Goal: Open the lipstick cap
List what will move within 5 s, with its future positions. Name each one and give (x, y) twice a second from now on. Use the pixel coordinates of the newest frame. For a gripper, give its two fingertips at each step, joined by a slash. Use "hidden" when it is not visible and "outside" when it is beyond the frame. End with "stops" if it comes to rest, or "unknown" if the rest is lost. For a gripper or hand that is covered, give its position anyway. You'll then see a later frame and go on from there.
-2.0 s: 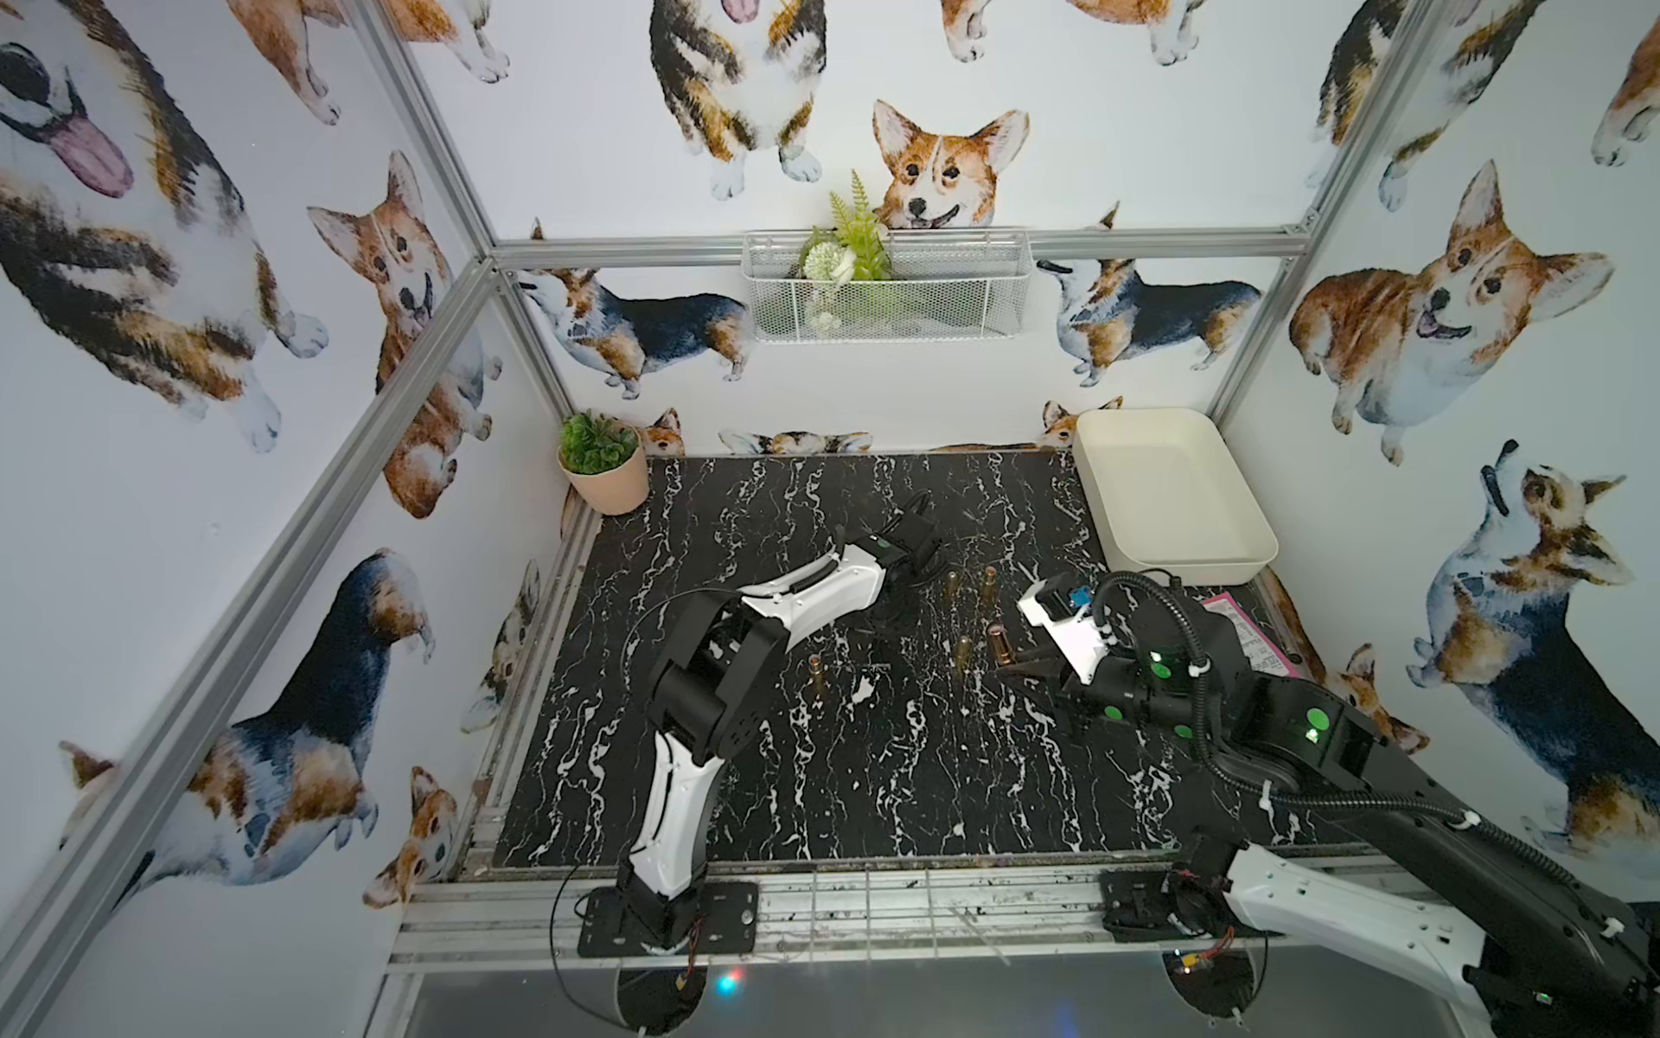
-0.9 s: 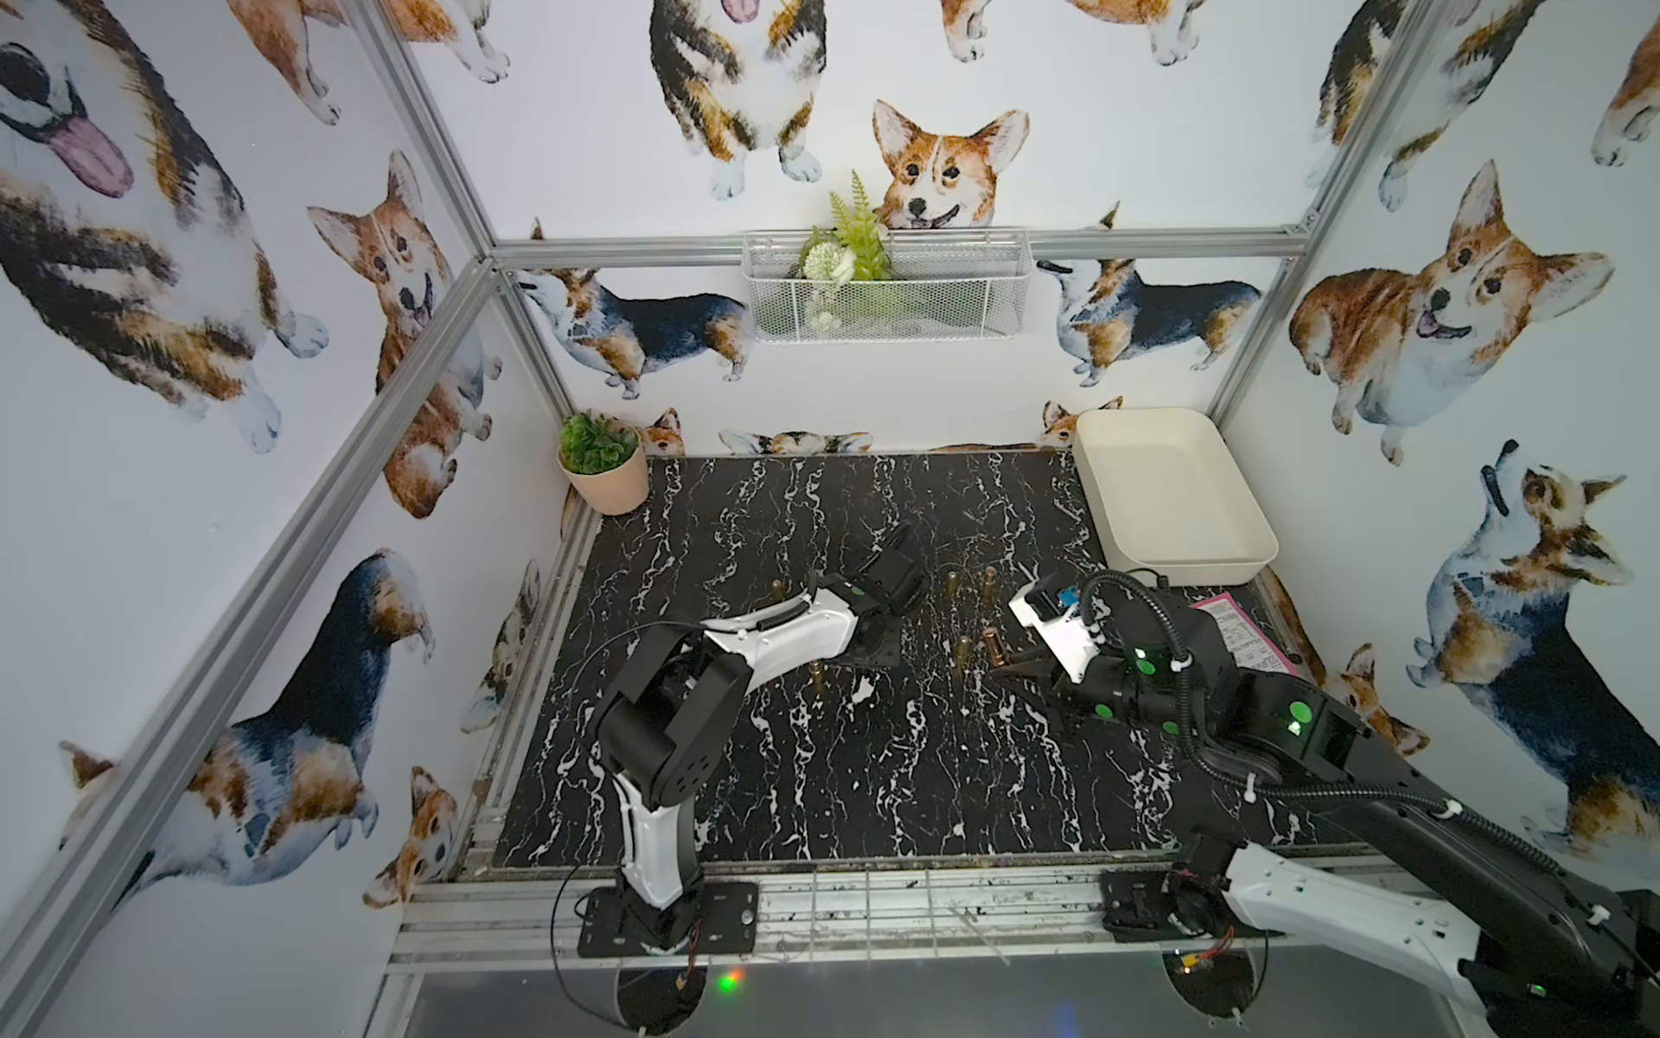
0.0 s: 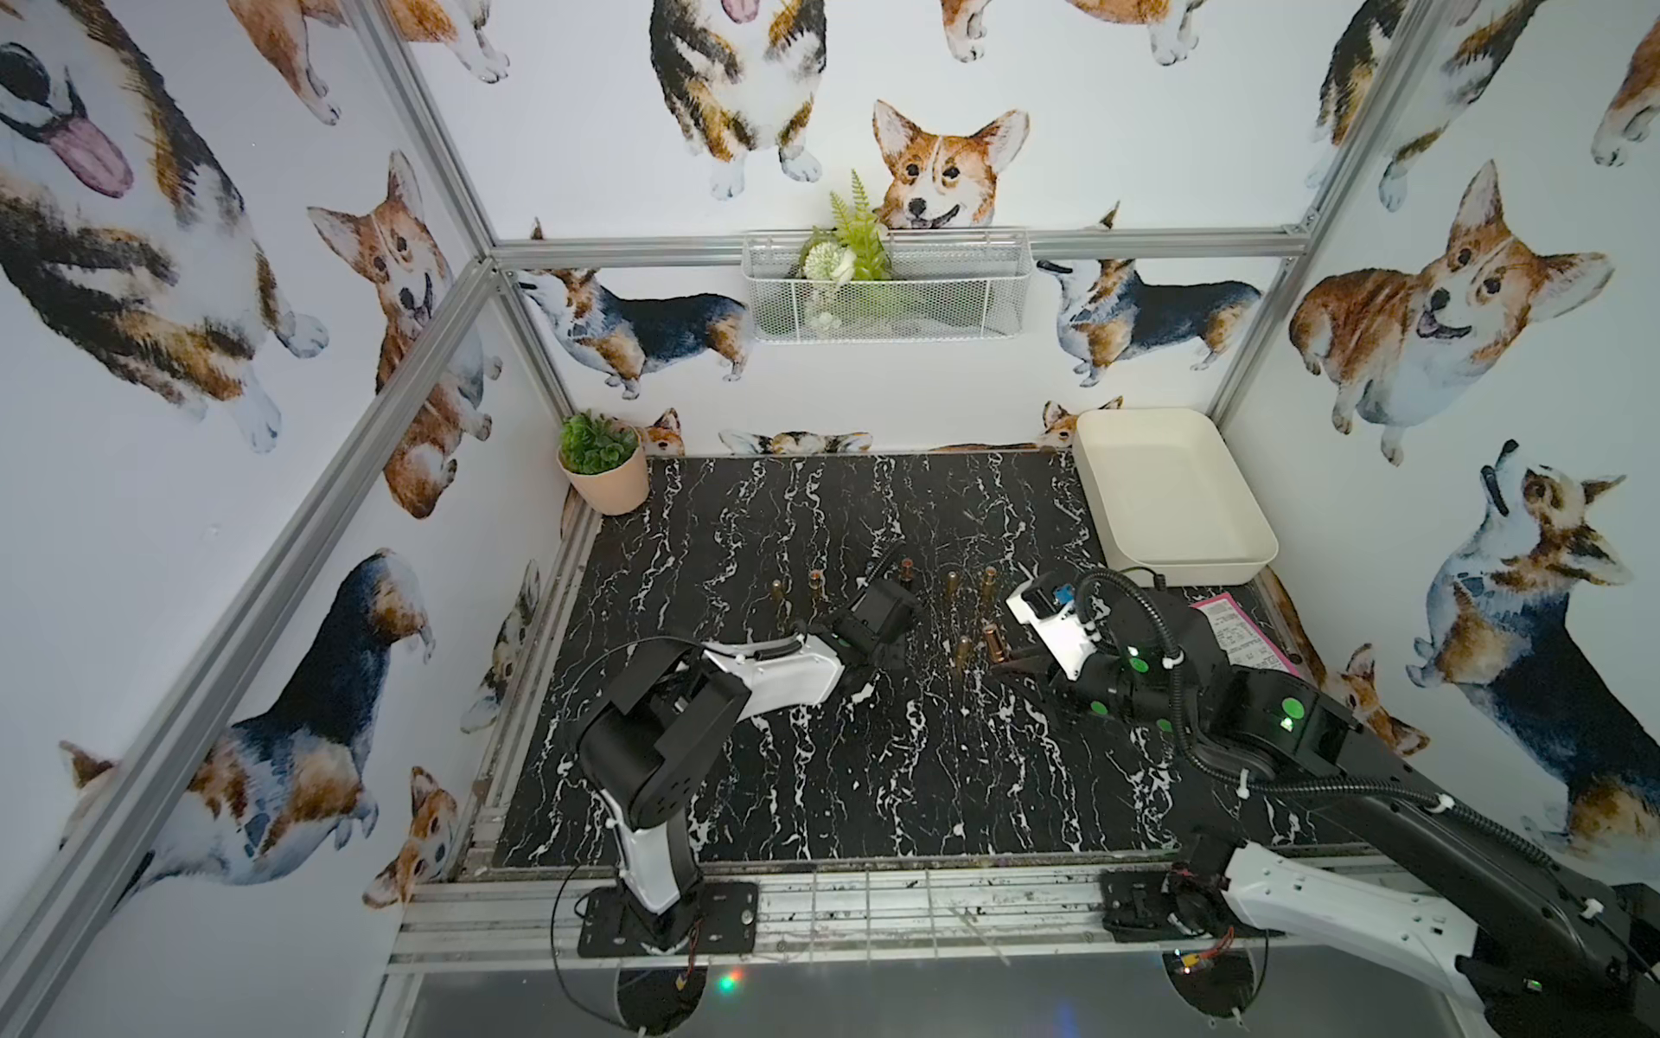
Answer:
rose-gold lipstick base: (993, 644) (988, 641) (988, 641) (983, 643) (978, 645) (966, 646) (942, 646) stops
left gripper: (897, 568)/(913, 573) (892, 573)/(918, 579) (890, 576)/(921, 584) (899, 567)/(916, 581) (908, 558)/(911, 578) (917, 568)/(909, 589) (929, 605)/(913, 623) (934, 620)/(913, 636) stops
right gripper: (991, 664)/(999, 654) (986, 662)/(993, 651) (986, 662)/(993, 651) (981, 664)/(989, 653) (976, 666)/(985, 655) (963, 665)/(973, 655) (939, 662)/(949, 651) stops

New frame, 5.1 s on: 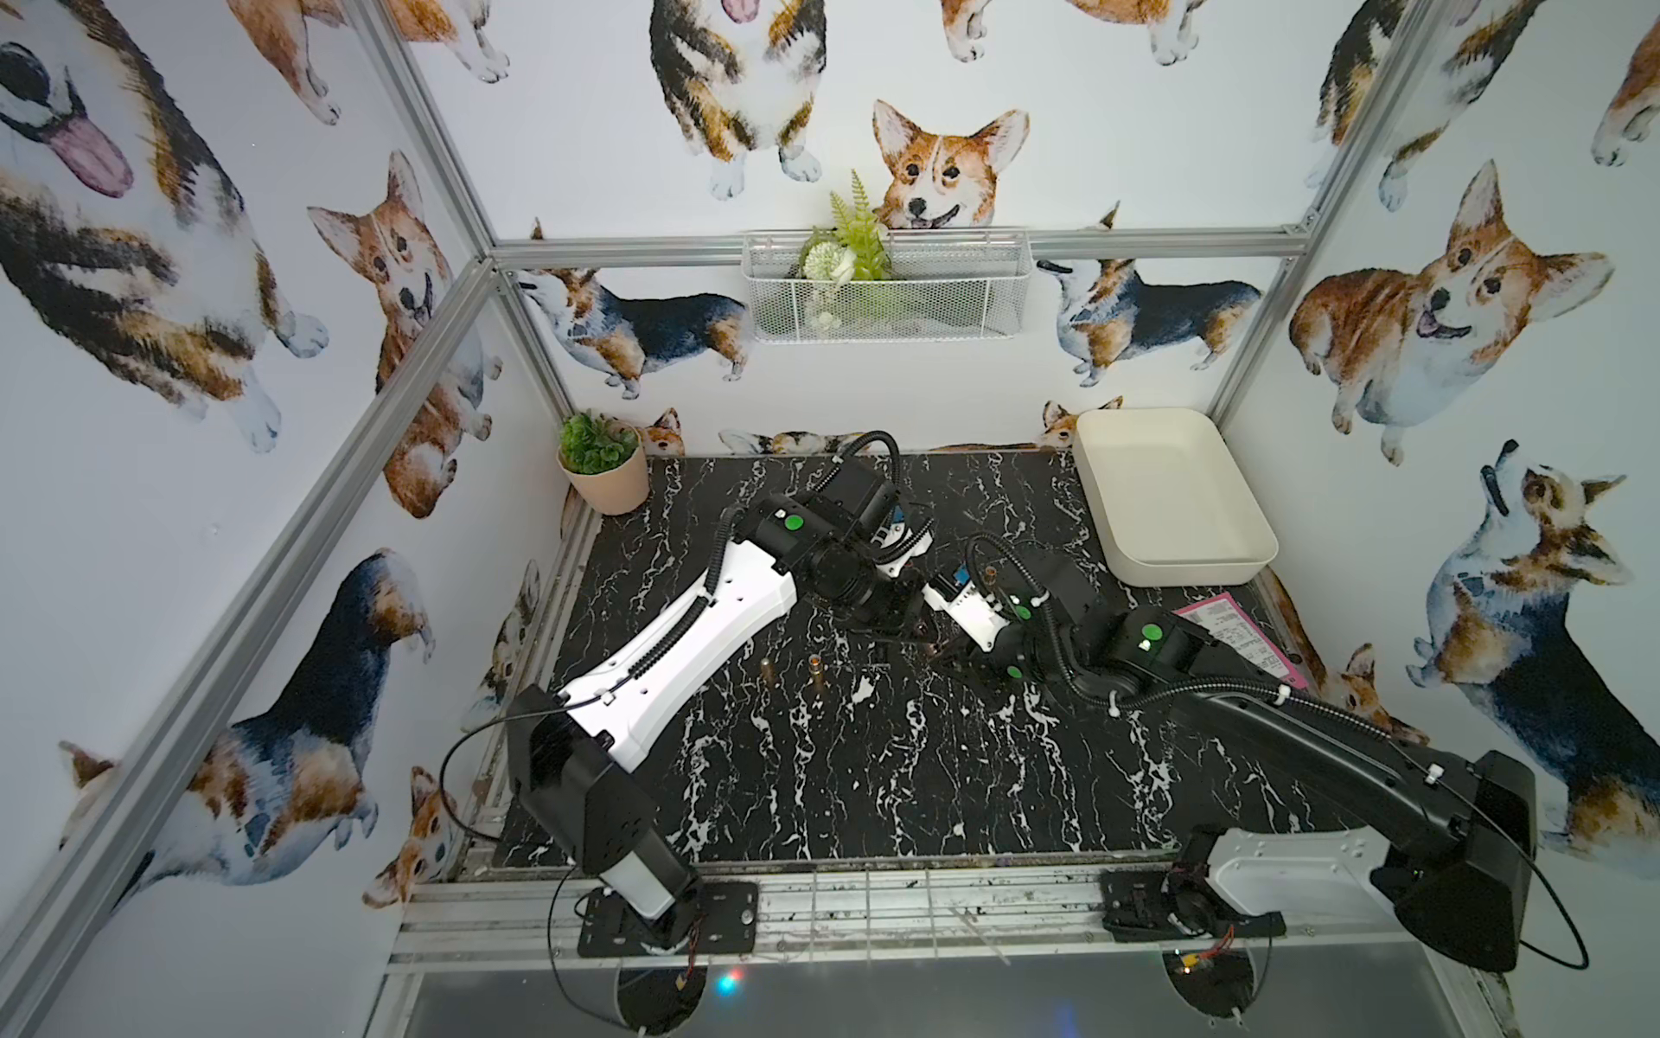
left gripper: (936, 628)/(916, 641) (934, 630)/(918, 641) (931, 631)/(921, 639) (931, 631)/(921, 638) (924, 625)/(913, 631) (912, 617)/(906, 622) (916, 616)/(929, 621) (915, 626)/(929, 631) (912, 628)/(929, 634) (923, 628)/(946, 637) (940, 628)/(966, 638)
right gripper: (929, 659)/(939, 649) (929, 659)/(939, 649) (929, 659)/(939, 649) (926, 662)/(941, 646) (941, 663)/(960, 644) (996, 659)/(1011, 639) (1055, 639)/(1066, 618) (1053, 651)/(1063, 631) stops

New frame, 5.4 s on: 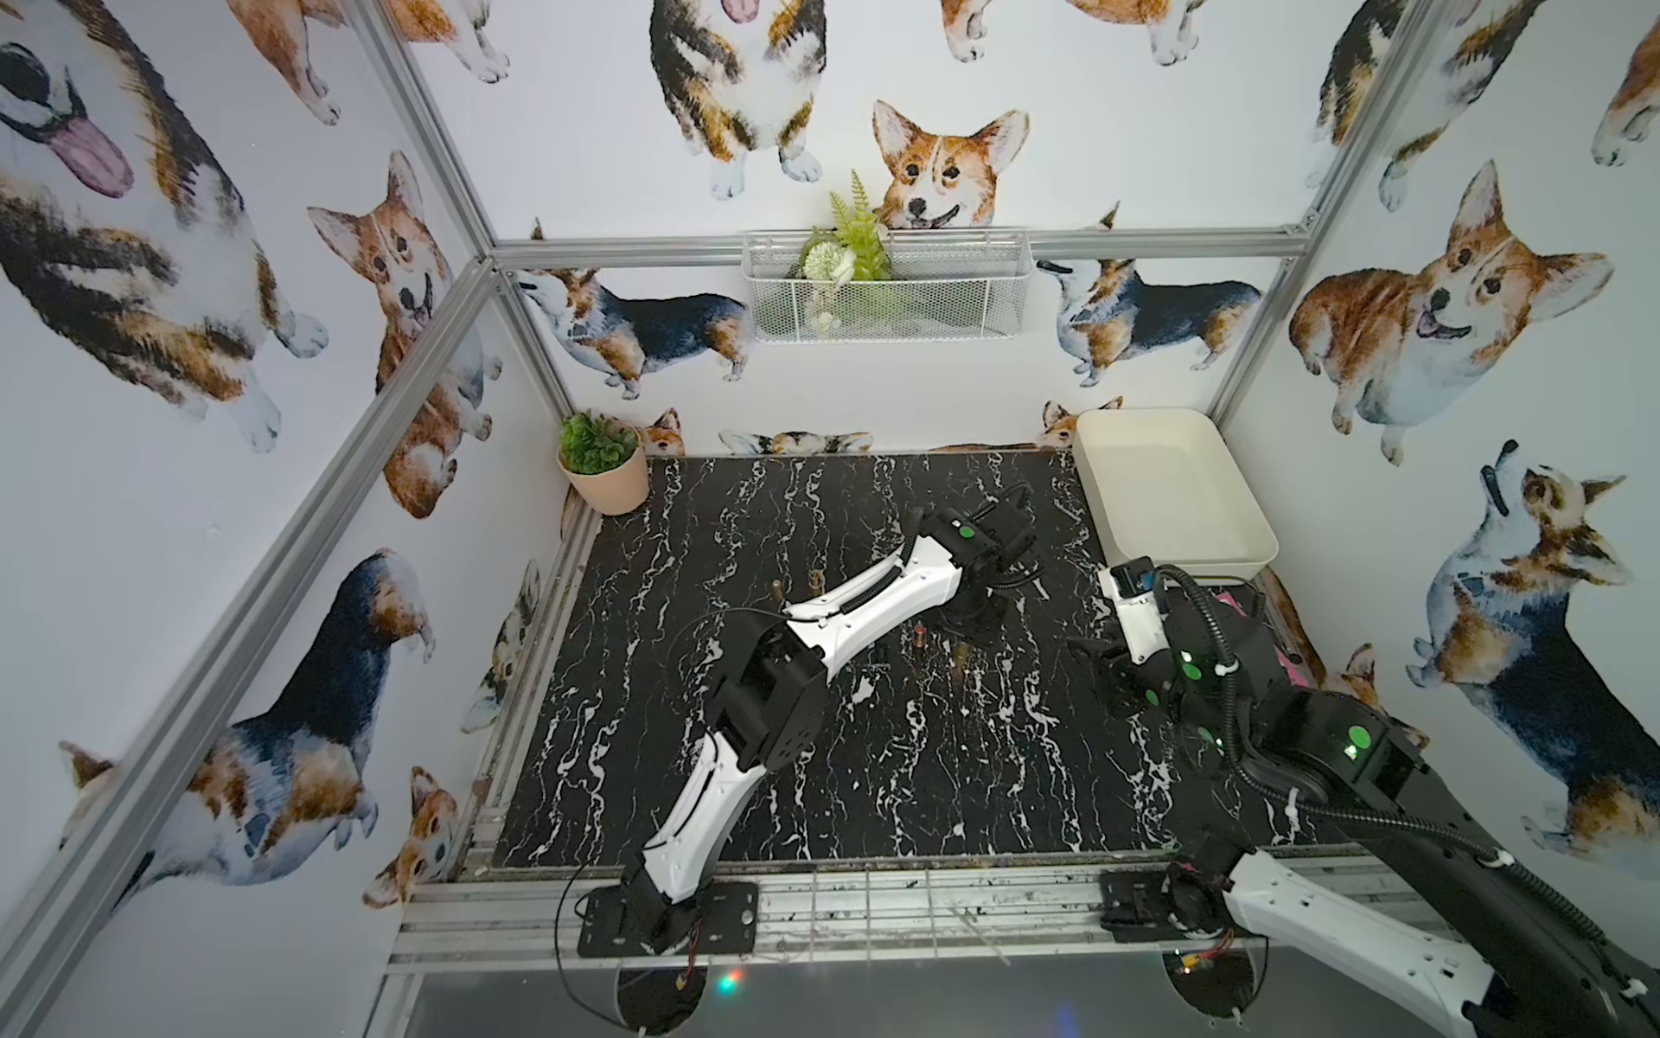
gold lipstick cap: (962, 646) (962, 646) (962, 646) (969, 638) (978, 627) (994, 632) (1006, 646) (1003, 643) (1001, 639) (985, 609) (967, 600)
gold lipstick base: (962, 659) (962, 659) (962, 659) (970, 650) (980, 640) (997, 645) (1014, 661) (1012, 659) (1012, 657) (1014, 659) (1048, 648)
left gripper: (954, 628)/(983, 638) (950, 639)/(979, 647) (953, 643)/(972, 649) (961, 635)/(977, 638) (970, 624)/(986, 625) (986, 630)/(1001, 626) (998, 646)/(1011, 638) (996, 643)/(1009, 635) (994, 641)/(1007, 633) (980, 614)/(993, 606) (960, 601)/(975, 598)
right gripper: (1066, 657)/(1076, 636) (1064, 659)/(1074, 638) (1061, 659)/(1072, 638) (1055, 663)/(1065, 643) (1047, 669)/(1058, 648) (1037, 676)/(1048, 655) (1013, 681)/(1028, 662) (1007, 677)/(1022, 662) (1009, 675)/(1020, 664) (1011, 679)/(1022, 669) (1041, 669)/(1051, 658)

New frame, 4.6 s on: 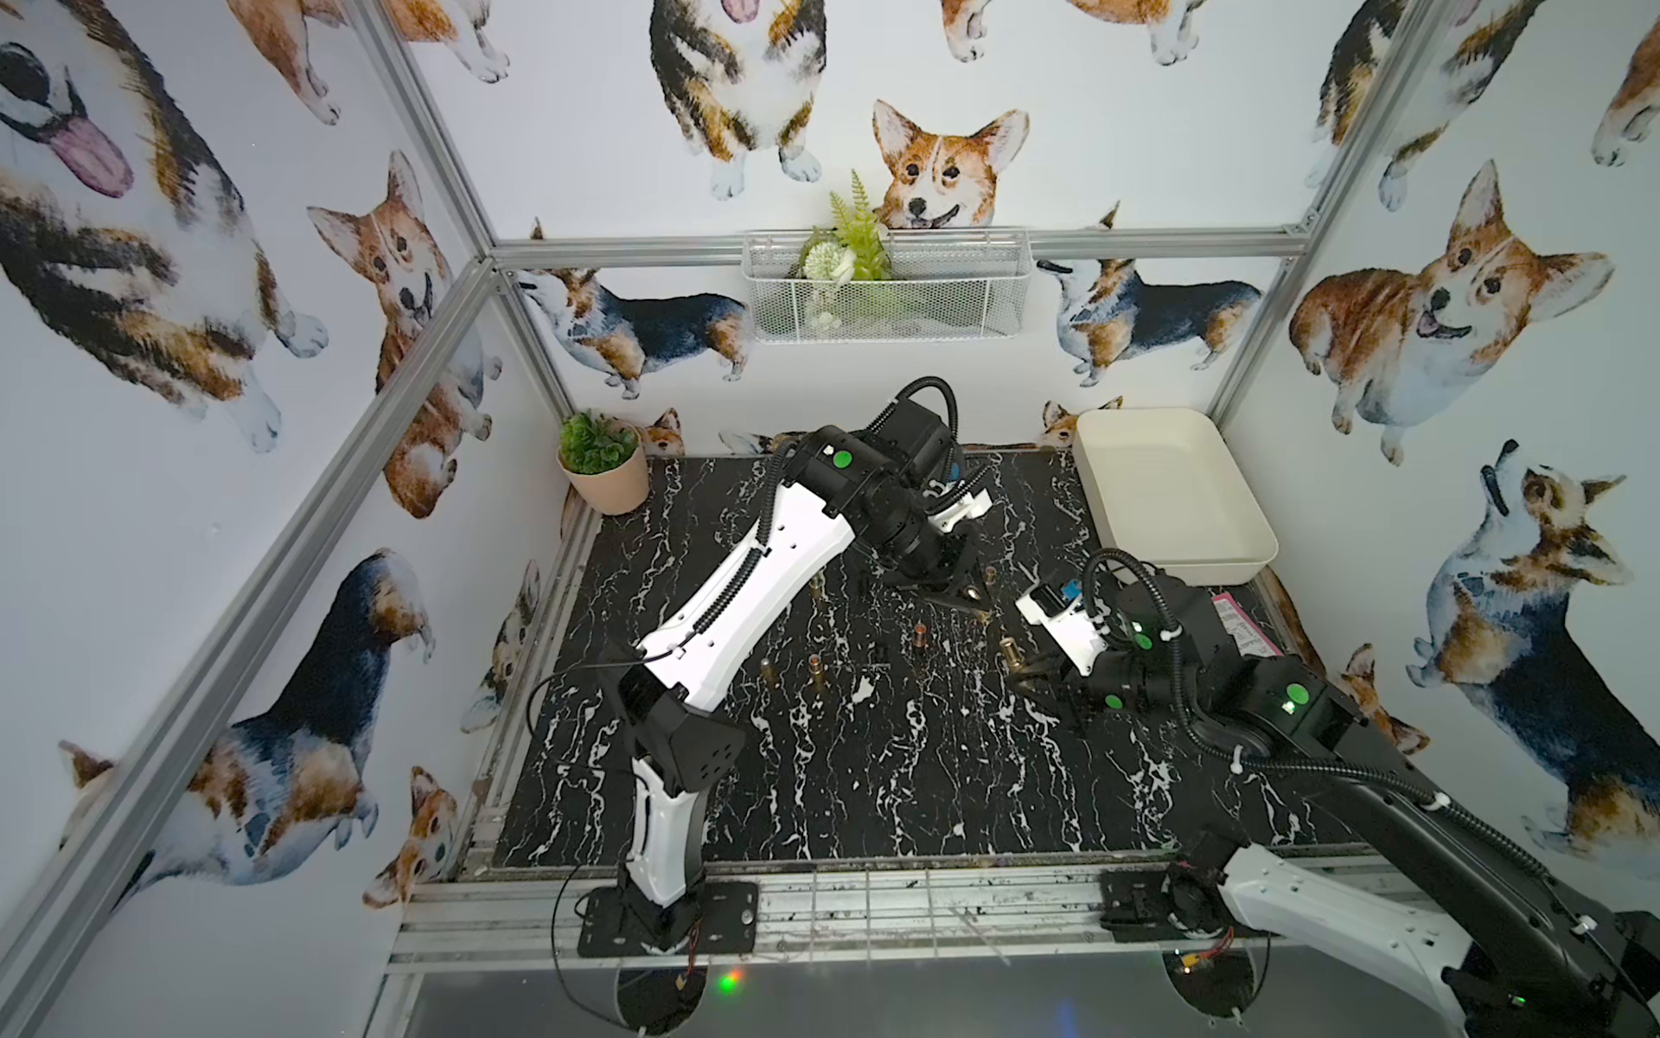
gold lipstick cap: (983, 605) (965, 599) hidden (960, 638) stops
gold lipstick base: (1014, 659) (1053, 646) (1095, 637) (1086, 638) (1080, 638) (1079, 638) (1079, 638) (1064, 631) (1033, 622) (1019, 618) (1013, 620)
left gripper: (978, 610)/(991, 602) (957, 599)/(973, 597) (967, 610)/(982, 614) (958, 625)/(974, 630) (953, 633)/(970, 638) (953, 629)/(974, 635) (954, 620)/(980, 628) (966, 584)/(989, 583) (978, 582)/(996, 568) (997, 605)/(1013, 587) (1002, 609)/(1018, 591)
right gripper: (1012, 680)/(1022, 670) (1045, 667)/(1056, 657) (1086, 659)/(1096, 649) (1079, 659)/(1089, 649) (1072, 659)/(1083, 649) (1071, 659)/(1082, 649) (1071, 659)/(1082, 649) (1057, 652)/(1067, 641) (1028, 643)/(1038, 632) (1016, 639)/(1026, 628) (1011, 641)/(1021, 630)

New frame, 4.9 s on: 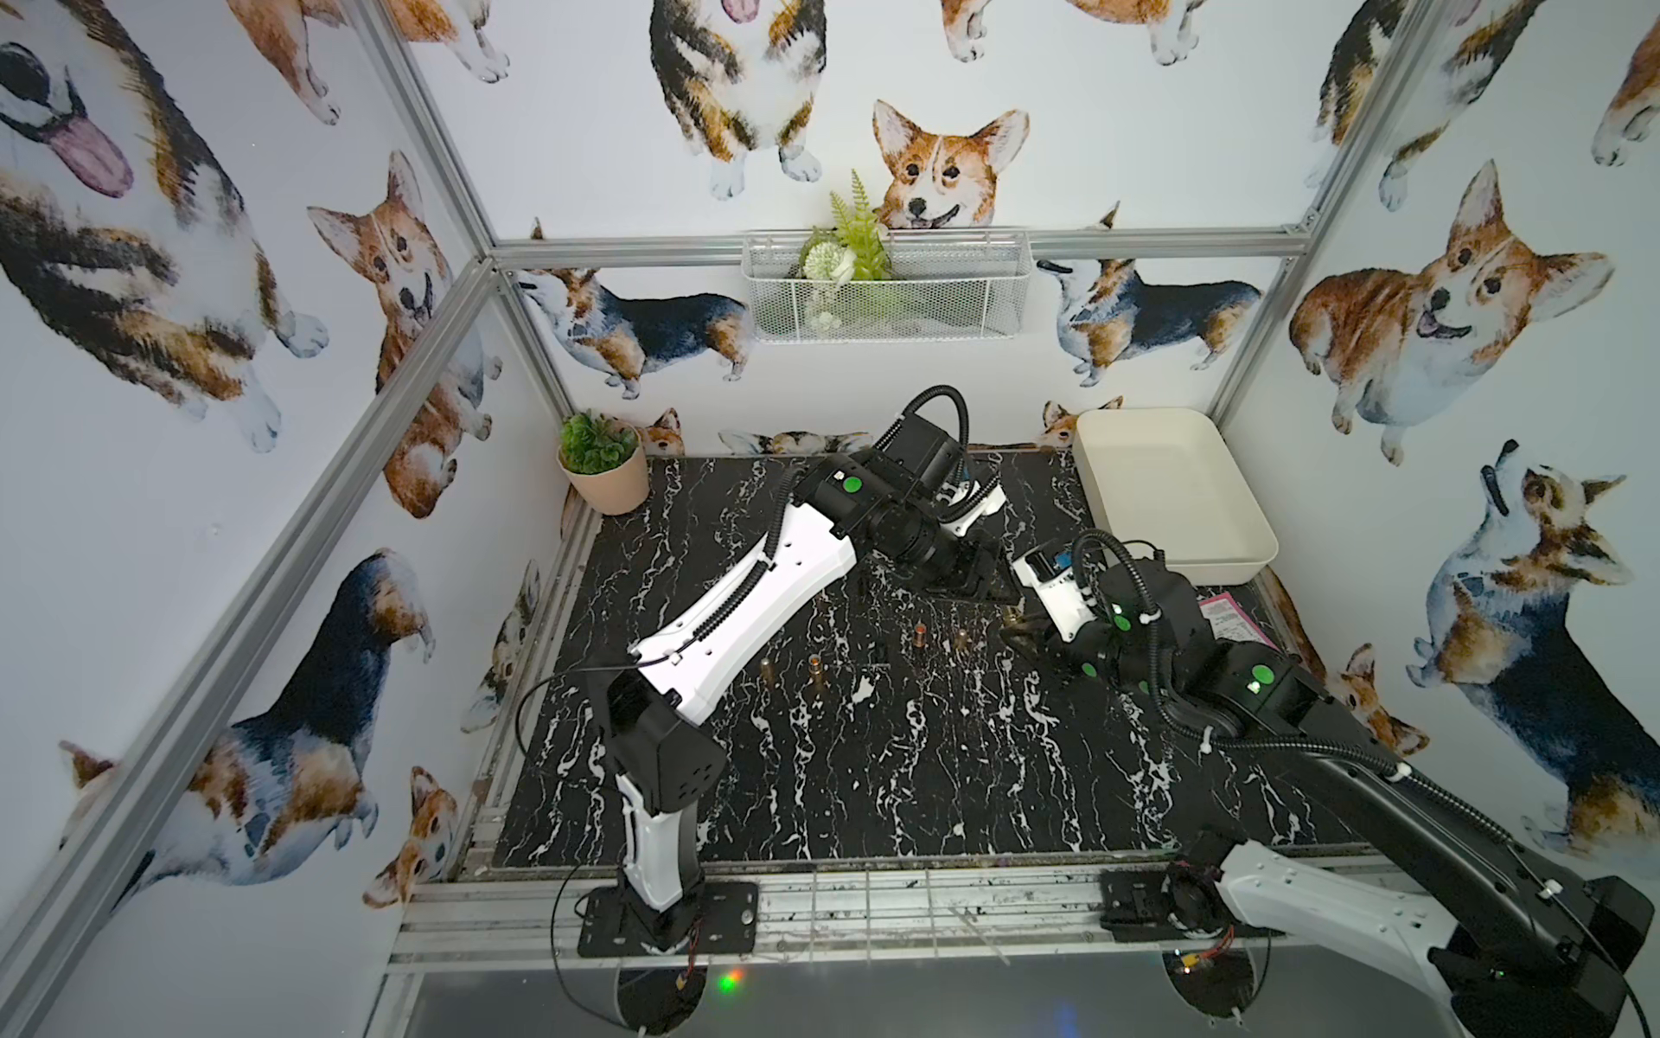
left gripper: (1004, 607)/(1019, 589) (993, 618)/(1012, 602) (993, 618)/(1009, 604) (993, 616)/(1007, 606) (993, 615)/(1006, 607) (992, 615)/(1005, 607) (975, 598)/(988, 592) (996, 606)/(1011, 609) (1000, 625)/(1016, 630) stops
right gripper: (1012, 641)/(1022, 631) (1006, 638)/(1017, 628) (1004, 638)/(1015, 628) (1004, 638)/(1014, 628) (1002, 640)/(1016, 627) (1003, 644)/(1020, 627) (1029, 651)/(1044, 633) (1094, 636)/(1105, 616) stops

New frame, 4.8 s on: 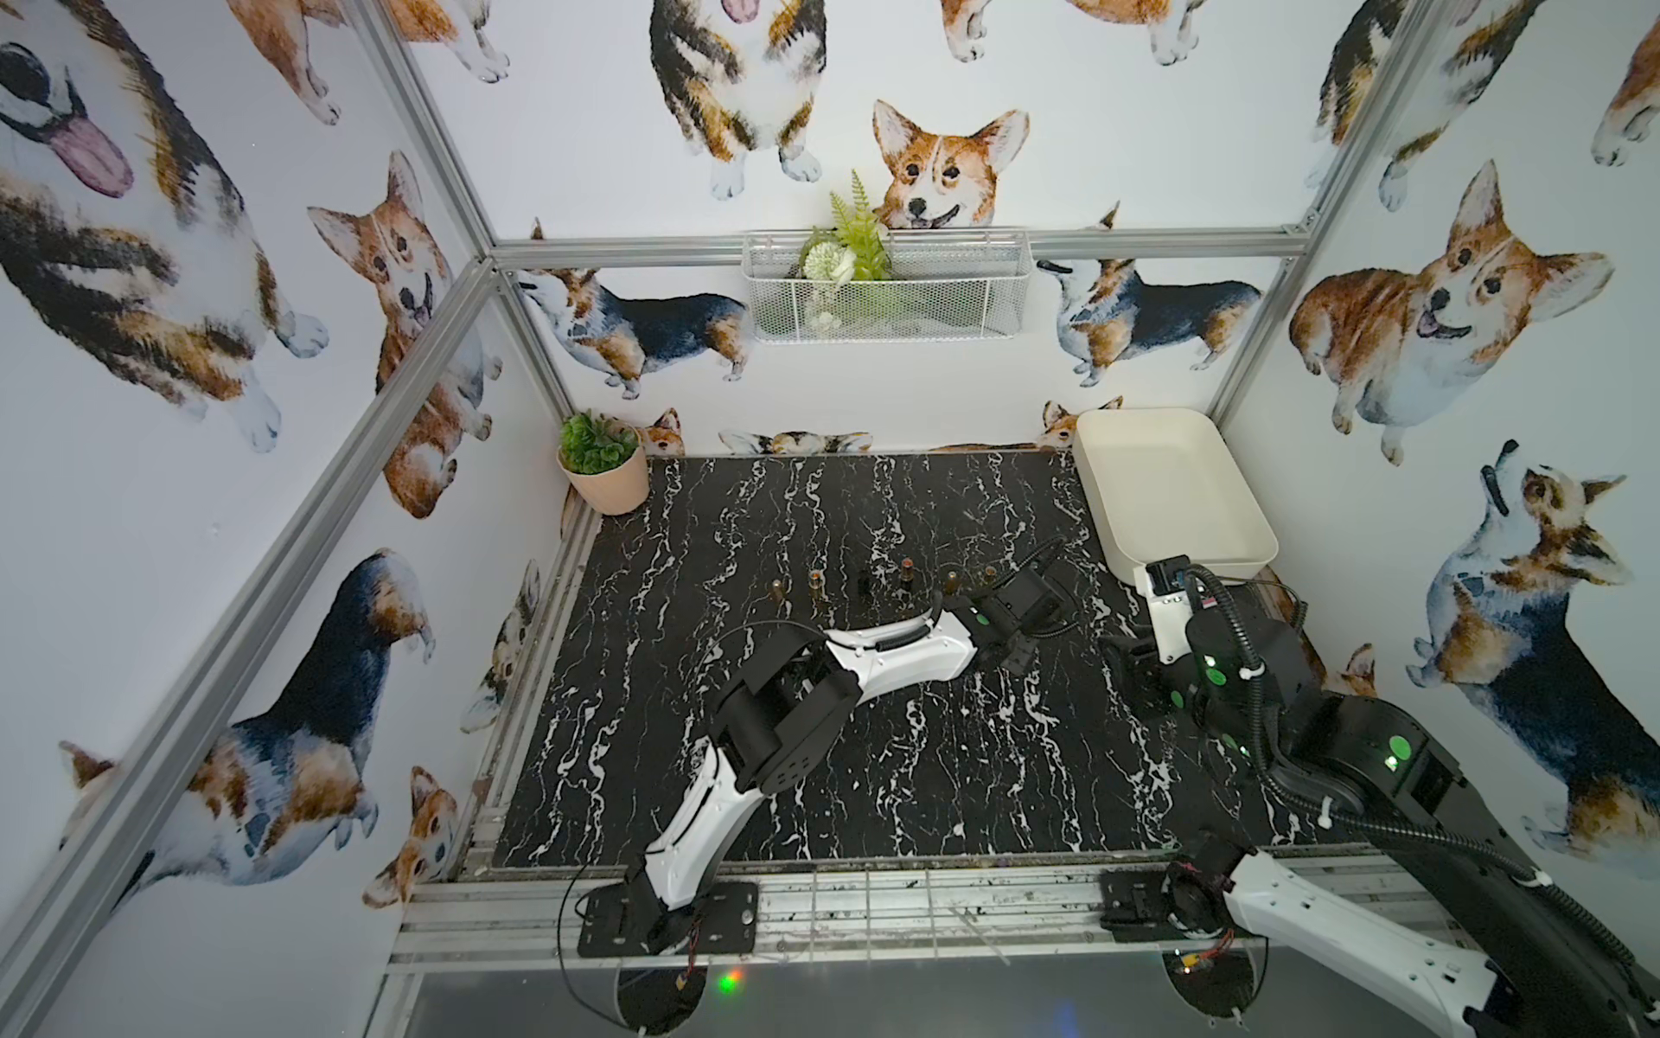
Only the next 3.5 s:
left gripper: (991, 631)/(1012, 638) (992, 617)/(1017, 627) (951, 580)/(969, 596) (834, 552)/(840, 579) (743, 571)/(749, 601) (718, 594)/(726, 620) (736, 605)/(741, 633) (743, 611)/(746, 640)
right gripper: (1097, 649)/(1108, 628) (1097, 649)/(1108, 628) (1062, 631)/(1071, 609) (1018, 584)/(1025, 560) (1041, 576)/(1046, 550) (1100, 620)/(1102, 594) (1095, 638)/(1100, 612) (1095, 639)/(1100, 613)

